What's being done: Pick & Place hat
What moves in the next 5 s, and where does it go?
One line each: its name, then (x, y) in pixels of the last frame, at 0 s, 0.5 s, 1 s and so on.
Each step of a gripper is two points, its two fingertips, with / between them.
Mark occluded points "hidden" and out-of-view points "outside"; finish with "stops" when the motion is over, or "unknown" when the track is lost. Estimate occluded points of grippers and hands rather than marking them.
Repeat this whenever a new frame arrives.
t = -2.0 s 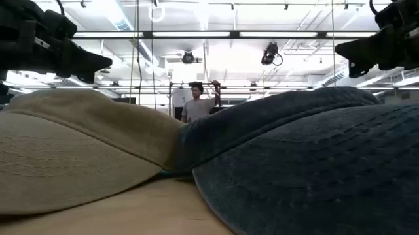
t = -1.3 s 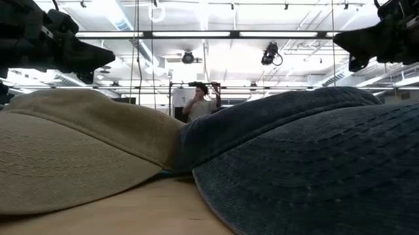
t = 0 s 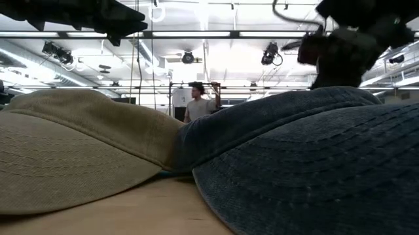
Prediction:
robot's right gripper: (302, 110)/(301, 119) (290, 138)/(288, 143) (270, 98)/(270, 99) (258, 64)/(259, 64) (265, 116)/(265, 116) (265, 129)/(266, 128) (263, 125)/(266, 124) (266, 130)/(272, 130) (262, 114)/(262, 114) (269, 117)/(269, 117) (268, 125)/(270, 124)

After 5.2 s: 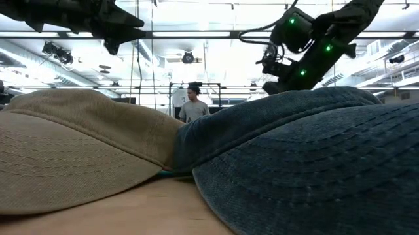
tan baseball cap: (82, 148) (82, 148) (82, 148) (82, 148) (80, 146) (90, 131) (148, 80) (193, 93) (206, 89) (204, 94) (210, 104)
dark blue denim cap: (314, 163) (314, 163) (314, 163) (314, 163) (314, 163) (318, 162) (334, 155) stops
robot's left gripper: (146, 33)/(143, 24) (159, 22)/(152, 8) (159, 72)/(151, 60) (128, 81)/(116, 57) (98, 127)/(82, 112) (93, 83)/(92, 82) (134, 67)/(134, 67) (181, 77)/(181, 77) (188, 78)/(188, 78) (196, 78)/(194, 79) (198, 79)/(194, 79)
robot's right gripper: (263, 120)/(268, 119) (245, 75)/(249, 77) (244, 70)/(247, 74) (246, 71)/(248, 75) (248, 74)/(250, 77) (249, 74)/(248, 76) (237, 44)/(230, 46) (212, 56)/(202, 56) (200, 89)/(193, 86) (199, 97)/(199, 96) (201, 99)/(201, 99)

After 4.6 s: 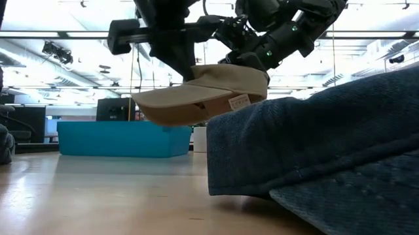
tan baseball cap: (204, 95) (212, 106) (235, 94) (262, 82) (263, 106) hidden hidden hidden hidden hidden hidden
robot's left gripper: (196, 79)/(194, 79) (199, 79)/(193, 79) (194, 49)/(193, 49) (180, 11)/(181, 9) (174, 15)/(176, 14) (173, 16)/(175, 15) (173, 17)/(175, 15) (173, 17)/(175, 15) (173, 17)/(176, 15) (175, 18)/(178, 14) (204, 45)/(206, 39)
robot's right gripper: (199, 97)/(199, 97) (202, 100)/(202, 100) (229, 64)/(229, 64) (265, 57)/(265, 57) (262, 116)/(262, 116) (265, 109)/(265, 109) (267, 124)/(265, 122) (292, 91)/(286, 89) outside/(408, 69) outside outside

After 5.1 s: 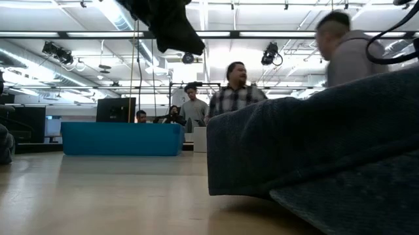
tan baseball cap: hidden hidden (324, 64) (273, 80) (272, 107) (285, 116) (286, 112) (288, 109) (288, 113) (294, 113) (298, 112)
robot's left gripper: (201, 52)/(203, 47) (196, 63)/(199, 59) (196, 63)/(199, 60) (195, 66)/(198, 62) (193, 67)/(196, 64) (193, 68)/(195, 65) (193, 68)/(196, 65) (193, 68)/(196, 65) (193, 68)/(195, 65) (188, 73)/(190, 70) (184, 66)/(186, 60)
robot's right gripper: outside outside (330, 47)/(329, 47) (269, 61)/(269, 60) (284, 105)/(284, 105) (284, 119)/(283, 117) (301, 106)/(296, 102) (251, 74)/(252, 73) (256, 128)/(256, 128) (254, 132)/(254, 132) (265, 67)/(265, 67)

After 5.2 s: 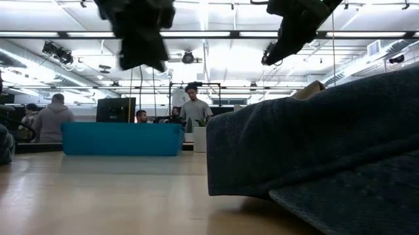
dark blue denim cap: (4, 145) (4, 145) (4, 145) (4, 145) (7, 147) (57, 104) (111, 81) (132, 109) (127, 130) (124, 131) (121, 133)
teal plastic bin: (122, 138) (122, 138) (122, 138) (122, 138) (122, 138) (122, 138) (122, 138) (122, 138) (120, 138) (115, 138) (111, 138)
robot's left gripper: (163, 71)/(166, 60) (22, 65)/(3, 45) outside outside outside (34, 77)/(32, 77) (123, 73)/(123, 73) (138, 110)/(137, 110) (109, 141)/(108, 141) (119, 140)/(116, 141) (131, 109)/(127, 110)
robot's right gripper: (268, 64)/(268, 64) (267, 76)/(267, 76) (256, 70)/(256, 70) (255, 69)/(255, 69) (255, 69)/(255, 69) (254, 69)/(254, 69) (254, 67)/(253, 68) (266, 76)/(262, 77) (269, 78)/(265, 79) (281, 77)/(275, 81) (304, 59)/(287, 67)

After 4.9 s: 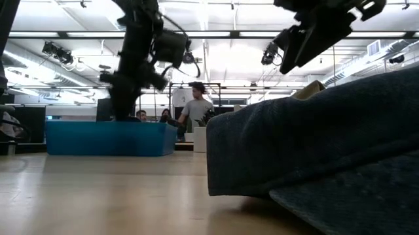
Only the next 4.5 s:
dark blue denim cap: (334, 155) (332, 157) (330, 158) (309, 125) (278, 75) (227, 75) (223, 84) (227, 89) (218, 80) (214, 79)
robot's left gripper: (124, 117)/(119, 119) (169, 86)/(167, 85) (183, 71)/(180, 68) (178, 52)/(174, 42) (205, 33)/(202, 21) (227, 58)/(223, 50) (232, 50)/(229, 42) (238, 48)/(232, 39) (234, 61)/(229, 48) (220, 69)/(219, 67)
robot's right gripper: (298, 65)/(283, 72) outside/(347, 12) outside (408, 128)/(402, 129) (275, 61)/(275, 62) (247, 61)/(247, 62) (250, 76)/(250, 76) (252, 81)/(251, 81) (242, 69)/(241, 69) (237, 65)/(237, 65)

